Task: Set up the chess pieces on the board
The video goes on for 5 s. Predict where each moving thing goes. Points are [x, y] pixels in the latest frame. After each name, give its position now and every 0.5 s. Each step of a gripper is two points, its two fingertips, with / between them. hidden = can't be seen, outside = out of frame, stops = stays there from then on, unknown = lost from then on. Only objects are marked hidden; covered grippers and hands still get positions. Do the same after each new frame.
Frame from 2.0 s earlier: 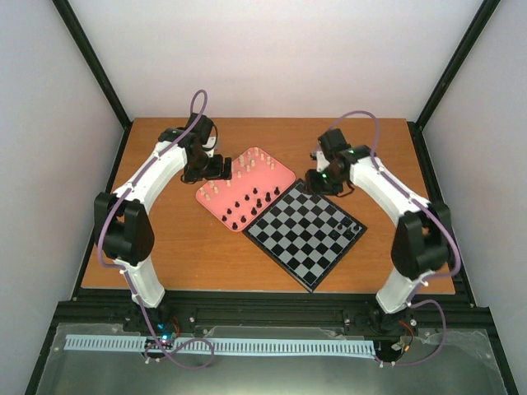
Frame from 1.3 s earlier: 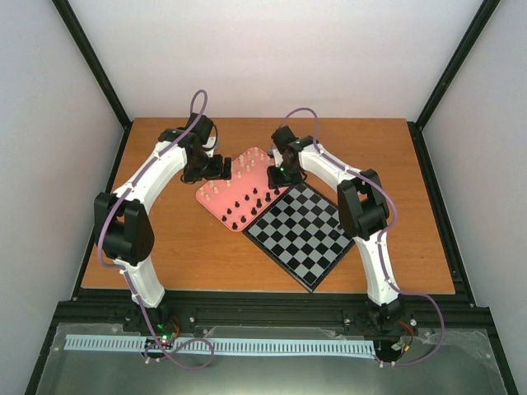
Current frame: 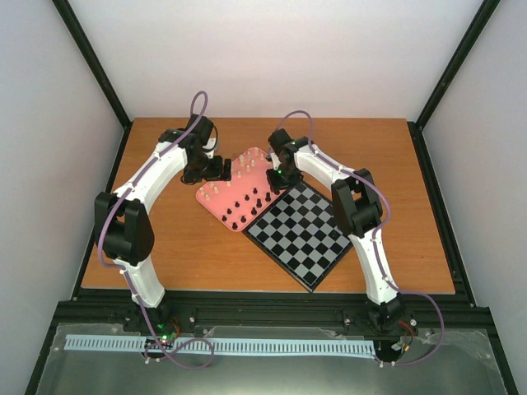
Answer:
black chess piece: [277, 191] [277, 191] hidden hidden hidden hidden [343, 239] stops
robot's right gripper: [271, 191]/[279, 190] [275, 190]/[277, 190] [289, 178]/[291, 178] [341, 232]/[343, 232] [344, 238]/[346, 238] [344, 238]/[345, 238] [343, 238]/[346, 238] [341, 238]/[348, 240] [333, 211]/[348, 213] [265, 186]/[280, 184] [261, 195]/[275, 192]

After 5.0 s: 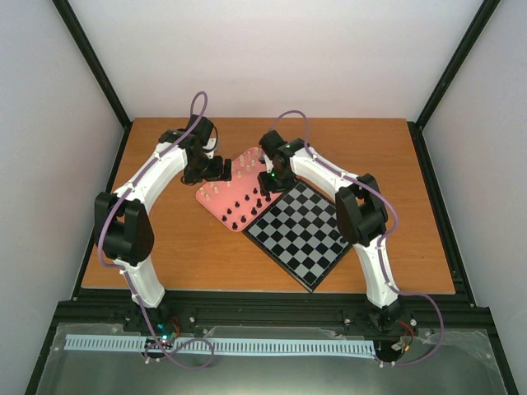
tall black chess piece: [268, 197] [268, 197] [268, 196] hidden hidden [337, 245] stops
robot's right gripper: [261, 195]/[275, 192] [263, 198]/[273, 196] [266, 195]/[268, 195] [275, 180]/[278, 180] [330, 233]/[333, 233] [336, 246]/[339, 246] [336, 241]/[339, 241] [336, 242]/[341, 243] [333, 243]/[342, 244] [325, 223]/[336, 224] [286, 193]/[296, 193]

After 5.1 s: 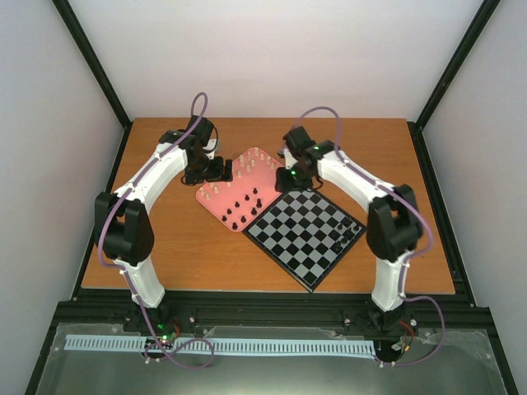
black pawn: [255, 191] [255, 191] [255, 191] [256, 191] [256, 190] hidden hidden hidden hidden [327, 240] [328, 240]
robot's right gripper: [276, 190]/[286, 189] [251, 184]/[260, 182] [251, 189]/[258, 188] [252, 188]/[256, 188] [252, 191]/[257, 190] [257, 189]/[258, 189] [288, 193]/[289, 192] [318, 232]/[319, 232] [323, 239]/[325, 239] [325, 236]/[327, 236] [326, 237]/[329, 237]

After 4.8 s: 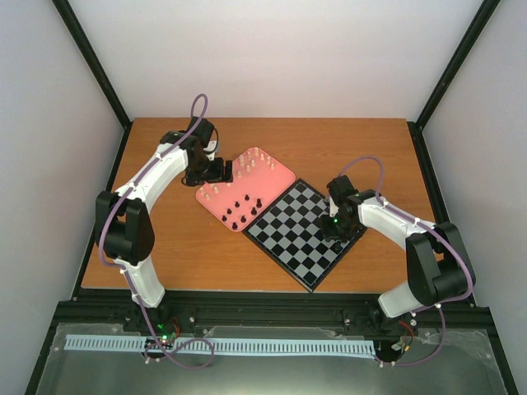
robot's left gripper: [204, 183]/[232, 181] [204, 183]/[232, 181] [204, 183]/[232, 181] [204, 182]/[233, 180] [170, 187]/[197, 177] [170, 185]/[198, 175] [172, 186]/[199, 175] [173, 186]/[200, 175] stops
robot's right gripper: [326, 236]/[329, 236] [325, 238]/[330, 238] [317, 222]/[326, 222] [278, 190]/[290, 189] [246, 192]/[257, 189] [243, 193]/[251, 190] [244, 199]/[250, 197] [248, 197]/[249, 196] [271, 184]/[272, 184] [313, 233]/[314, 233] [319, 247]/[321, 246]

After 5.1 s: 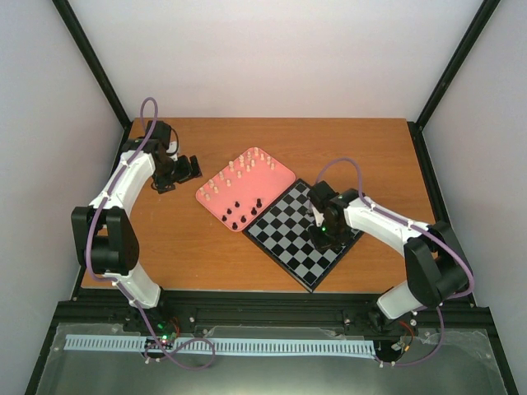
robot's right gripper: [320, 247]/[321, 247] [321, 247]/[323, 246] [320, 247]/[323, 246] [313, 239]/[322, 237] [273, 196]/[283, 194] [234, 193]/[242, 190] [234, 205]/[241, 202] [234, 207]/[241, 204] [236, 204]/[237, 204] [238, 194]/[239, 194] [283, 199]/[285, 198]

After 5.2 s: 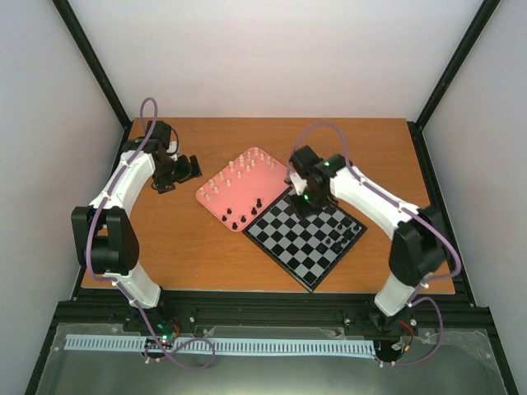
robot's right gripper: [298, 216]/[300, 215] [313, 248]/[314, 247] [316, 256]/[317, 256] [315, 254]/[316, 254] [315, 255]/[317, 254] [313, 255]/[318, 253] [283, 213]/[292, 209] [230, 196]/[237, 192] [225, 212]/[232, 208] [228, 212]/[232, 210] [231, 209]/[233, 208]

